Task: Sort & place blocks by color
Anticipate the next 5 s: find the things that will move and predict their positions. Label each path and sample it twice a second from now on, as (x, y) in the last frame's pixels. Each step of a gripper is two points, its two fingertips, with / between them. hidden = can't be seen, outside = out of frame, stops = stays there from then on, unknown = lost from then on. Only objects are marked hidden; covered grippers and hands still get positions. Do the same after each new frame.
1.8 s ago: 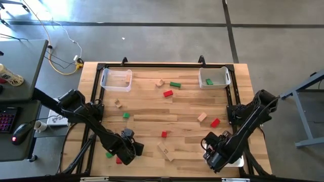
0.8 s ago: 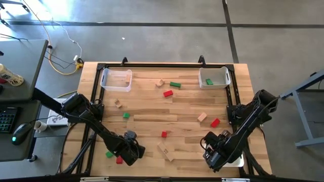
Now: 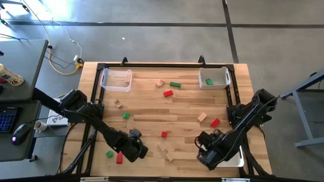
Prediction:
long green block: hidden (156, 140) (169, 125) (175, 112) (174, 109) (173, 103) (174, 99) (175, 96) hidden hidden hidden
robot's left gripper: (140, 145)/(142, 146) (158, 139)/(159, 141) (171, 122)/(171, 123) (177, 110)/(177, 111) (176, 107)/(175, 109) (174, 102)/(173, 104) (174, 98)/(172, 101) (176, 93)/(173, 98) (175, 85)/(173, 91) (173, 78)/(172, 84) (169, 67)/(170, 73)
robot's right gripper: (200, 149)/(205, 142) (191, 150)/(193, 140) (188, 137)/(191, 128) (183, 125)/(186, 114) (176, 118)/(179, 108) (169, 110)/(174, 100) (170, 103)/(171, 101) (174, 100)/(176, 98) (184, 90)/(187, 88) (191, 79)/(193, 77) (192, 81)/(194, 79)

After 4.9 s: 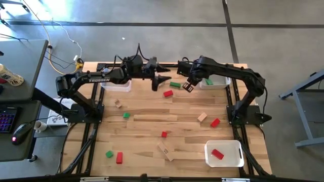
robot's left gripper: (170, 70)/(171, 77) (161, 59)/(165, 65) (152, 49)/(157, 54) (147, 44)/(152, 50) (147, 46)/(152, 52) (140, 52)/(145, 58) (137, 60)/(142, 65) (135, 73)/(140, 77) (135, 77)/(140, 82) stops
robot's right gripper: (193, 80)/(195, 78) (196, 77)/(197, 75) (201, 71)/(204, 70) (205, 80)/(207, 79) (207, 79)/(209, 78) (207, 79)/(210, 78) (204, 75)/(207, 73) (195, 76)/(198, 74) (181, 74)/(184, 69) (171, 78)/(171, 70) (166, 83)/(166, 76)

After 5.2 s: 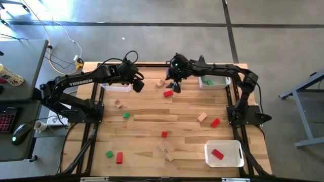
red rectangular block: (168, 94) (168, 93) (168, 93) (168, 93) (169, 93) (173, 95) (178, 98) hidden hidden hidden hidden
robot's left gripper: (135, 77)/(140, 81) (135, 77)/(140, 81) (135, 77)/(140, 81) (135, 77)/(140, 81) (135, 76)/(140, 80) (135, 77)/(140, 81) (137, 83)/(141, 89) (139, 87)/(142, 94) (139, 97)/(141, 104) (137, 110)/(138, 118) (139, 119)/(140, 127)
robot's right gripper: (166, 88)/(165, 81) (167, 94)/(166, 87) (168, 96)/(168, 90) (169, 96)/(168, 91) (170, 95)/(170, 93) (174, 97)/(175, 94) (178, 101)/(179, 98) (192, 107)/(194, 105) (201, 121)/(204, 118) (207, 140)/(210, 138) (215, 149)/(218, 147)

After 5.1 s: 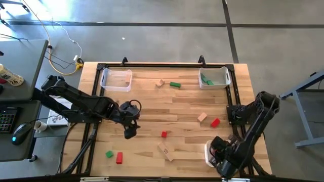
robot's left gripper: (139, 119)/(140, 126) (125, 110)/(130, 115) (117, 101)/(123, 106) (114, 100)/(120, 104) (116, 102)/(121, 106) (116, 103)/(121, 108) (117, 103)/(121, 108) (118, 103)/(120, 106) (119, 105)/(119, 105) (125, 105)/(125, 105) (130, 88)/(131, 89)
robot's right gripper: (217, 151)/(220, 148) (221, 153)/(223, 150) (220, 153)/(224, 149) (218, 152)/(223, 147) (215, 145)/(221, 141) (213, 142)/(218, 138) (211, 141)/(217, 137) (210, 139)/(216, 135) (209, 139)/(215, 135) (207, 140)/(213, 136) (198, 130)/(205, 126)

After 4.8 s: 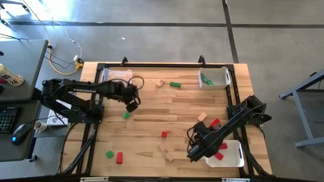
robot's left gripper: (130, 97)/(131, 98) (125, 80)/(126, 81) (120, 81)/(121, 81) (119, 83)/(120, 83) stops
robot's right gripper: (201, 134)/(207, 130) (195, 123)/(201, 119) (193, 109)/(198, 104) (184, 96)/(188, 90) (176, 86)/(179, 81) (175, 78)/(178, 74) (171, 78)/(174, 73) (171, 84)/(174, 79) (174, 87)/(176, 82) (177, 88)/(178, 86) (184, 81)/(185, 79)

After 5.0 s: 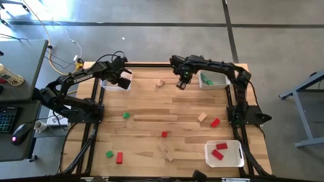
robot's left gripper: (118, 82)/(122, 84) (118, 82)/(122, 84) (118, 82)/(122, 84) (119, 81)/(123, 83) (131, 71)/(135, 73) (146, 66)/(149, 68) (147, 57)/(151, 60) (151, 57)/(155, 60) (157, 73)/(160, 76) (157, 79)/(162, 83) (156, 78)/(161, 82)
robot's right gripper: (184, 81)/(185, 79) (202, 72)/(203, 70) (210, 73)/(212, 72) (211, 78)/(213, 78) (210, 78)/(214, 78) (207, 74)/(212, 73) (205, 66)/(211, 65) stops

